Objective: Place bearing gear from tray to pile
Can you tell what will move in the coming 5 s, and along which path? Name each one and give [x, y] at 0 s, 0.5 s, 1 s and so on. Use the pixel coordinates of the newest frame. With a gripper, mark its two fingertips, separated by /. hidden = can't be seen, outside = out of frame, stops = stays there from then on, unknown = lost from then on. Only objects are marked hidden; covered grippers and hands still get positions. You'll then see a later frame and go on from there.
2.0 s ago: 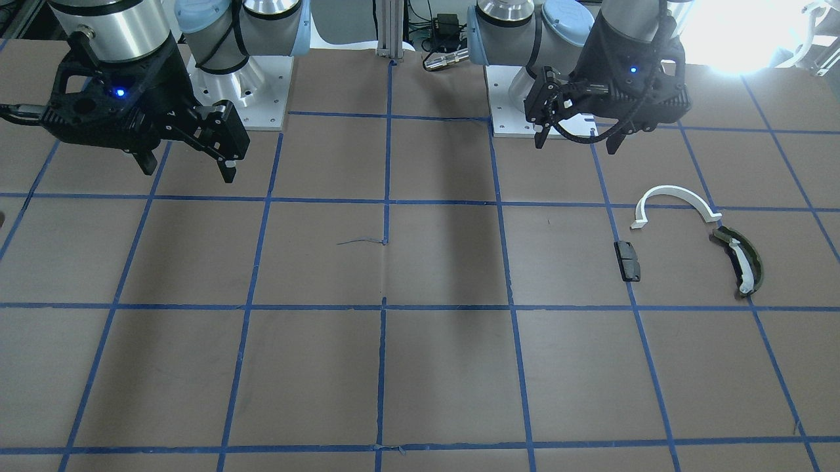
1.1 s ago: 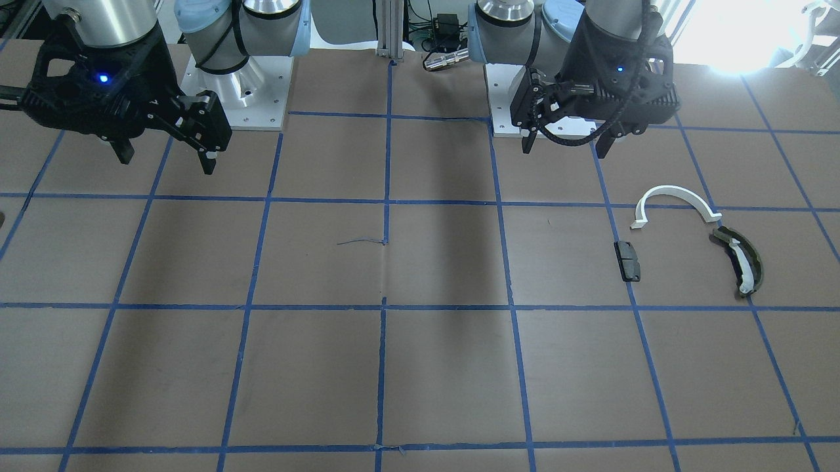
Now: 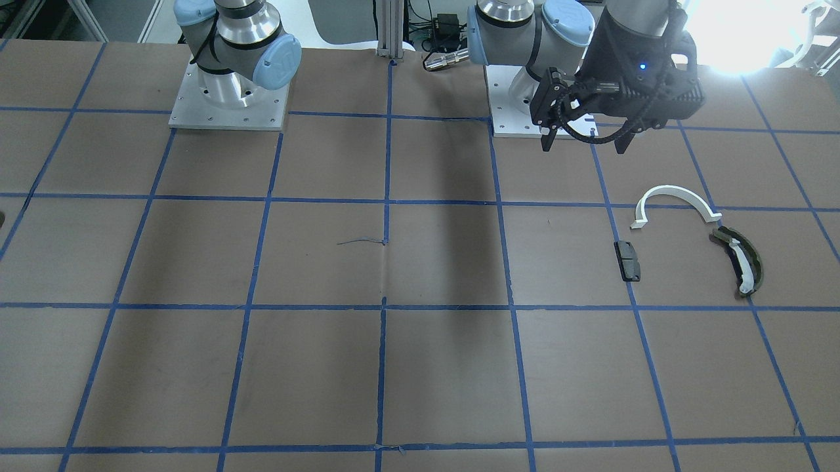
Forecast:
robot's left gripper: [615, 150]/[547, 148] [615, 136]/[549, 134] [614, 134]/[547, 131] stops
robot's right gripper: outside outside outside outside outside outside outside outside outside [80, 224]/[63, 230] [298, 255]/[283, 258]

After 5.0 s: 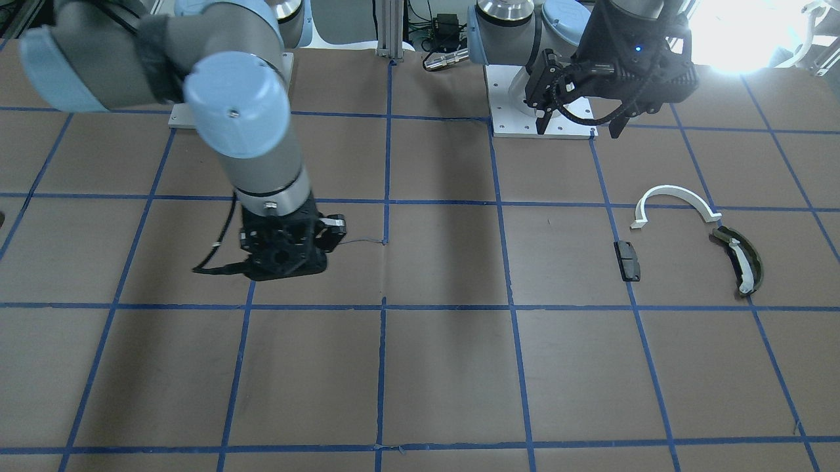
robot's left gripper: [608, 134]/[541, 131] [607, 132]/[540, 129] [605, 131]/[538, 127] [588, 164]/[523, 159] [498, 247]/[441, 242] [443, 283]/[393, 280] [444, 292]/[397, 290] [449, 293]/[406, 292] [442, 300]/[419, 300] [452, 303]/[440, 303] [587, 310]/[575, 308]
robot's right gripper: [308, 257]/[293, 259] [383, 277]/[370, 279] [411, 284]/[390, 289] [346, 267]/[291, 281] [140, 238]/[73, 257] outside outside outside outside outside outside

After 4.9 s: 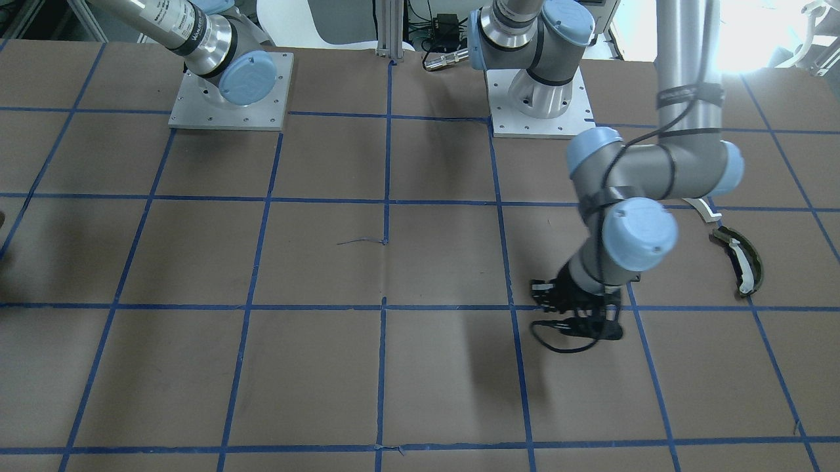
robot's left gripper: [553, 309]/[540, 307] [692, 300]/[680, 297] [713, 272]/[703, 269] [687, 265]/[676, 261] [708, 271]/[676, 261] [724, 285]/[675, 267] [694, 291]/[642, 270] [661, 289]/[612, 268] [581, 281]/[531, 263] [447, 271]/[397, 264] [401, 261]/[355, 258]
robot's right gripper: outside outside outside outside [172, 223]/[155, 227] [341, 242]/[328, 243] [393, 260]/[381, 262] [401, 266]/[364, 268] [329, 261]/[269, 260] [253, 194]/[185, 192] [250, 169]/[180, 168]

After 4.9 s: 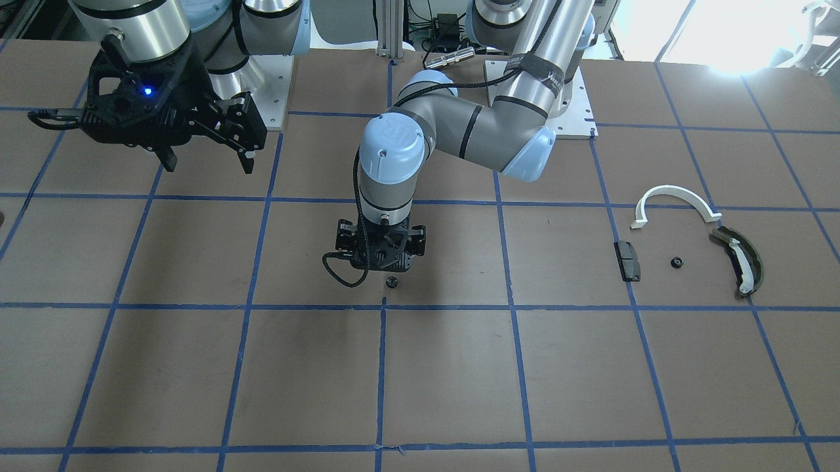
small black bearing gear: [391, 282] hidden hidden hidden hidden hidden hidden hidden hidden hidden [664, 266]
robot's left gripper: [402, 261]/[356, 258] [402, 272]/[358, 270] [410, 279]/[368, 278] [407, 285]/[382, 285] [400, 287]/[388, 287] [455, 290]/[443, 289] [569, 286]/[557, 284] [653, 278]/[641, 275] [672, 269]/[661, 266] [673, 266]/[657, 262] [691, 257]/[653, 249]

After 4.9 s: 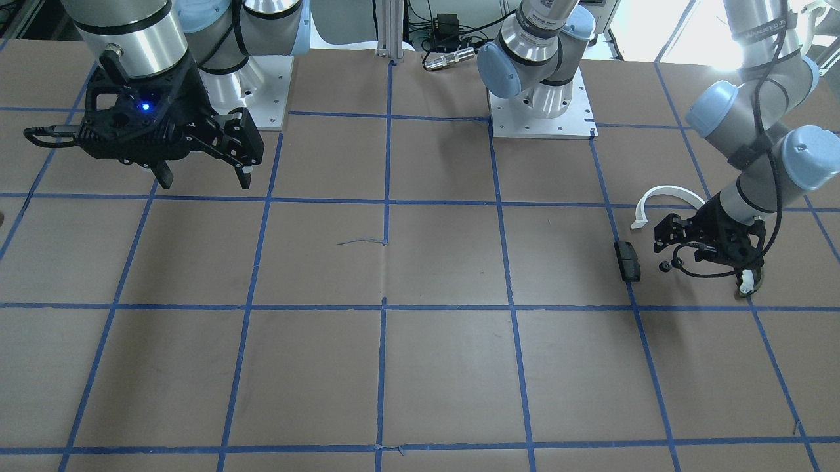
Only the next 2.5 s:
robot's left gripper: [692, 259]/[655, 251] [664, 241]/[618, 234] [576, 190]/[517, 186] [582, 186]/[520, 184] [589, 174]/[528, 173] [588, 173]/[527, 171]
robot's right gripper: [246, 183]/[176, 183] [243, 183]/[172, 183] [242, 181]/[170, 180] [241, 170]/[170, 169] stops

